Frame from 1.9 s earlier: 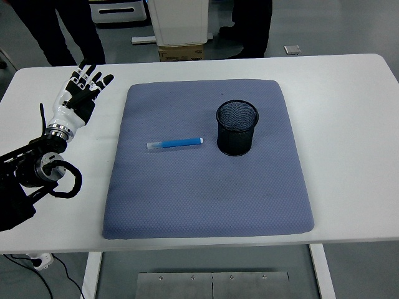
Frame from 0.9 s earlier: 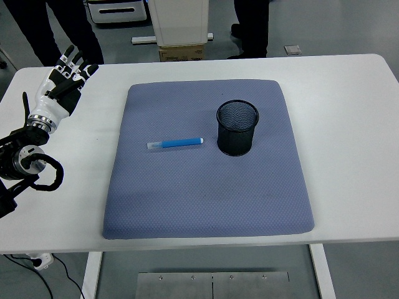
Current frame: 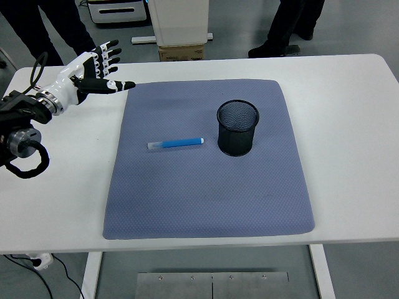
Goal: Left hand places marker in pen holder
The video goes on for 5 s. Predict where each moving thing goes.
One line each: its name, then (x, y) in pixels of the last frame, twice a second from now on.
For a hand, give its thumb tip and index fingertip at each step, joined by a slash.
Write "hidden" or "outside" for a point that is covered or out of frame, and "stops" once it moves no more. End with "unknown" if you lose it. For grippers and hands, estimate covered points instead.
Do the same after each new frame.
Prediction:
black and white robot hand: (135, 85)/(118, 69) (151, 127)/(153, 80) (155, 148)/(174, 98) (166, 153)/(188, 106) (169, 159)/(192, 113) (170, 158)/(192, 118) (172, 158)/(193, 123) (175, 152)/(190, 135) (174, 150)/(186, 139) (174, 147)/(184, 141) (174, 145)/(183, 140)

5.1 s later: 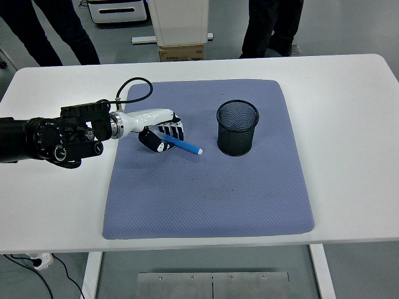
blue marker: (176, 142) (175, 129) (178, 107) (183, 74) (209, 53) (230, 59) (246, 72) (255, 85) (253, 87) (252, 98) (240, 127)
black and white robot hand: (174, 145)/(183, 140) (172, 132)/(181, 127) (174, 110)/(182, 103) (180, 79)/(187, 70) (204, 60)/(210, 48) (224, 68)/(230, 55) (241, 82)/(247, 68) (251, 95)/(256, 81) (250, 97)/(254, 83) (253, 101)/(254, 78) (246, 94)/(237, 42)

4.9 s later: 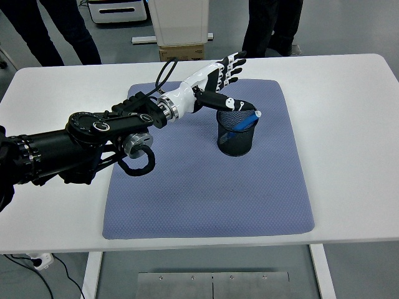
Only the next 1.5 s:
black and white robot hand: (253, 107)/(246, 54) (219, 52)/(204, 1) (150, 76)/(128, 33) (72, 81)/(84, 64)

